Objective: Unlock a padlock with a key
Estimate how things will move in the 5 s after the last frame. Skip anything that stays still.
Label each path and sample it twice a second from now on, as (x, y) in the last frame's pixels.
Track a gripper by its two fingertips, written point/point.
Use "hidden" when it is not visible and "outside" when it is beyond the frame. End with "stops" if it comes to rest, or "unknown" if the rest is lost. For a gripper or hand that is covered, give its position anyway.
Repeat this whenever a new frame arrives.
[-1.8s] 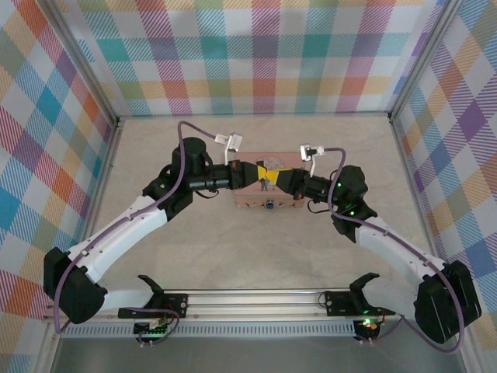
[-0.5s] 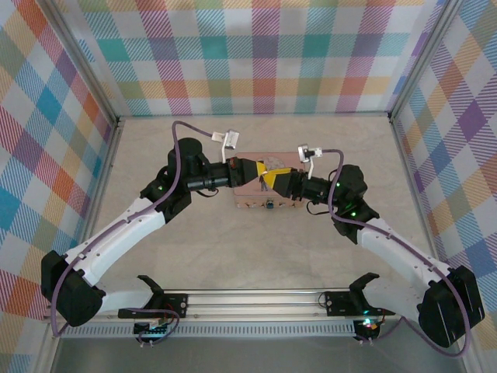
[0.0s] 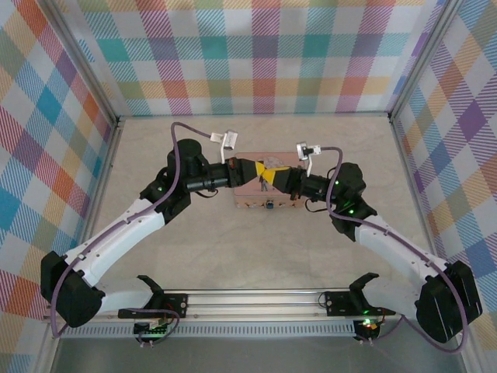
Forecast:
small silver key: (263, 173) hidden hidden hidden (252, 142) (252, 145) (252, 148) (247, 157) (258, 164) (264, 164) (265, 164)
robot's left gripper: (264, 166)/(264, 166) (245, 163)/(255, 160) (234, 149)/(246, 141) (247, 142)/(253, 134) (247, 140)/(252, 134) (246, 137)/(246, 136) (246, 139)/(246, 139) (242, 148)/(242, 147) (257, 160)/(257, 160) (261, 154)/(261, 154) (262, 157)/(262, 157)
robot's right gripper: (264, 170)/(265, 170) (276, 163)/(276, 163) (269, 150)/(270, 149) (252, 143)/(252, 142) (253, 142)/(253, 141) (254, 143)/(255, 142) (258, 151)/(269, 141) (280, 155)/(294, 148) (265, 166)/(269, 167) (268, 161)/(268, 161) (274, 159)/(273, 158)

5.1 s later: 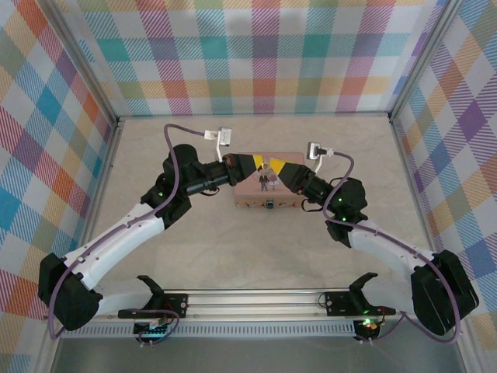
pink cartoon tin box: (270, 180) (270, 180) (270, 180) (270, 180) (270, 180) (270, 180) (270, 180) (264, 180) stops
small blue padlock: (269, 204) (269, 204) (269, 204) (269, 204) (269, 204) (269, 204) (269, 204) (263, 204) (257, 204) stops
small silver key: (265, 165) (263, 164) (261, 164) (262, 165) (292, 163) hidden hidden hidden hidden hidden hidden
robot's left gripper: (261, 157)/(261, 157) (260, 157)/(260, 157) (259, 155)/(259, 155) (256, 156)/(260, 156) (230, 168)/(249, 165) (218, 182)/(241, 175) (225, 176)/(246, 168) (222, 171)/(242, 162) (223, 188)/(243, 184) (240, 203)/(259, 207) (250, 203)/(269, 212)
robot's right gripper: (274, 159)/(272, 158) (267, 159)/(266, 159) (264, 162)/(264, 162) (264, 162)/(264, 162) (296, 163)/(296, 163) (324, 178)/(325, 178) (318, 187)/(319, 187) (302, 191)/(303, 191) (308, 167)/(309, 167) (288, 139)/(289, 139) (281, 140)/(281, 140)

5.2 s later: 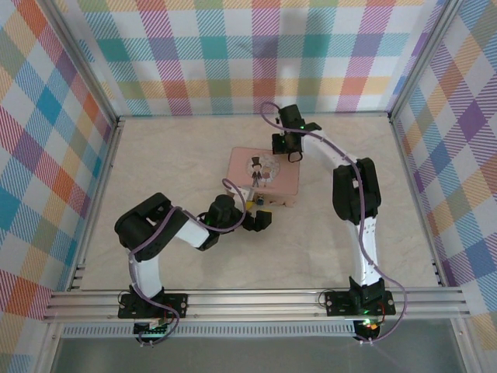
robot's left gripper: (254, 202)/(272, 212) (263, 203)/(278, 213) (265, 201)/(281, 211) (272, 202)/(284, 210) (259, 201)/(274, 208) (247, 199)/(266, 206) (240, 197)/(260, 204) (248, 198)/(266, 205) (252, 199)/(271, 208) (255, 201)/(272, 209) (258, 201)/(272, 206)
robot's right gripper: (280, 144)/(280, 143) (278, 142)/(278, 141) (276, 142)/(277, 142) (273, 144)/(274, 144) (272, 145)/(272, 145) (275, 147)/(276, 147) (288, 148)/(288, 148) stops

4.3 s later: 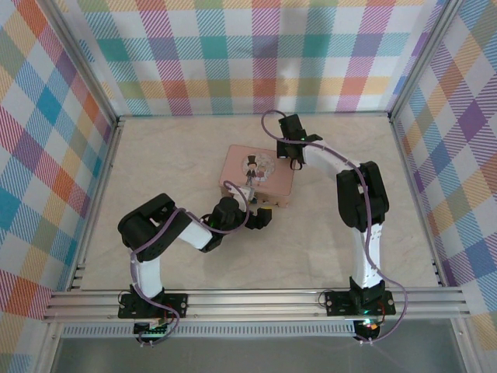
pink cartoon tin box: (257, 176) (259, 176) (261, 176) (264, 176) (268, 175) (270, 174) (266, 173) (262, 172) (259, 171) stops
small blue padlock: (253, 200) (256, 200) (258, 200) (261, 199) (264, 198) (265, 196) (260, 195) (256, 194) (253, 194) stops
robot's left gripper: (251, 199)/(271, 207) (258, 201)/(272, 208) (260, 200)/(271, 204) (261, 199)/(273, 203) (261, 196)/(273, 201) (266, 196)/(277, 200) (267, 197)/(277, 201) (263, 194)/(273, 197) (257, 194)/(264, 195) (257, 194)/(261, 195) (256, 194)/(258, 194)
robot's right gripper: (288, 146)/(289, 146) (287, 146)/(288, 146) (288, 145)/(289, 145) (286, 147)/(287, 147) (314, 159)/(315, 159) (314, 180)/(314, 180) (307, 179)/(308, 179) (302, 179)/(302, 179) stops

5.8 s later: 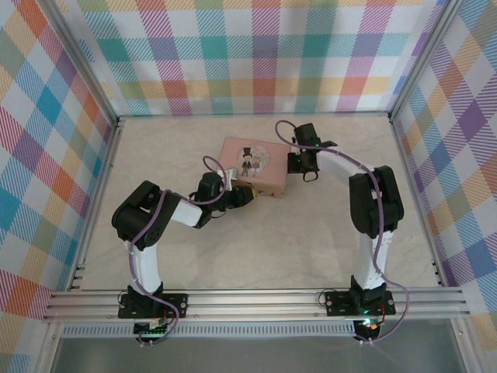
pink cartoon tin box: (253, 167) (259, 167) (261, 161) (261, 160) (261, 160) (261, 159) (261, 159) (261, 158) (261, 158) stops
small blue padlock: (250, 190) (256, 188) (262, 181) (263, 180) (264, 179) (263, 178) (263, 178) (263, 178) (264, 177) stops
small silver key: hidden hidden (290, 189) (281, 190) (273, 189) (270, 189) (268, 188) (267, 187) (268, 185) (268, 184) (266, 181)
robot's left gripper: (254, 192)/(257, 192) (259, 191)/(261, 190) (264, 181)/(266, 180) (264, 180)/(266, 179) (265, 180)/(267, 178) (265, 179)/(267, 177) (265, 177)/(267, 176) (266, 177)/(268, 176) (266, 177)/(268, 175) (266, 176)/(268, 174) (266, 172)/(268, 171)
robot's right gripper: (296, 163)/(296, 163) (307, 176)/(307, 176) (294, 190)/(294, 190) (286, 186)/(286, 187) (276, 191)/(276, 191) (274, 191)/(274, 192) (271, 187)/(271, 187) (272, 186)/(272, 186) (272, 185)/(272, 186) (272, 184)/(272, 184) (271, 181)/(271, 181)

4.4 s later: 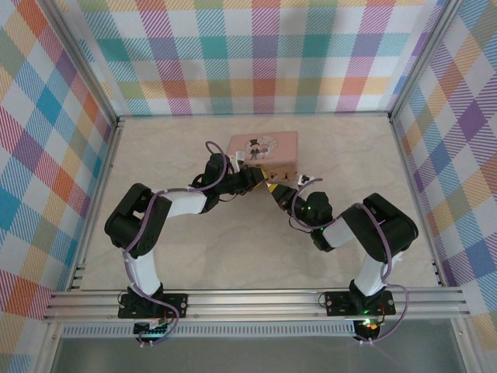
pink cartoon tin box: (262, 158) (260, 155) (257, 153) (257, 153) (255, 152) (253, 152) (259, 161) (264, 167) (266, 170) stops
small blue padlock: (264, 176) (262, 174) (260, 171) (260, 171) (259, 169) (257, 169) (260, 178) hidden hidden hidden hidden
small silver key: (268, 184) (266, 182) (264, 179) (264, 178) (262, 176) (260, 174) (263, 184) hidden hidden hidden hidden
robot's left gripper: (266, 176)/(268, 174) (266, 172)/(268, 171) (265, 172)/(266, 171) (264, 170)/(265, 169) (263, 170)/(264, 169) (261, 167)/(262, 166) (262, 177)/(263, 176) (265, 191)/(266, 190) stops
robot's right gripper: (272, 184)/(272, 184) (271, 181)/(271, 181) (270, 180)/(270, 180) (269, 178)/(269, 178) (267, 177)/(267, 177) (262, 171)/(262, 172) (264, 178)/(265, 182) (276, 197)/(281, 201) (268, 201)/(279, 199) (264, 195)/(274, 191) (263, 196)/(273, 192)

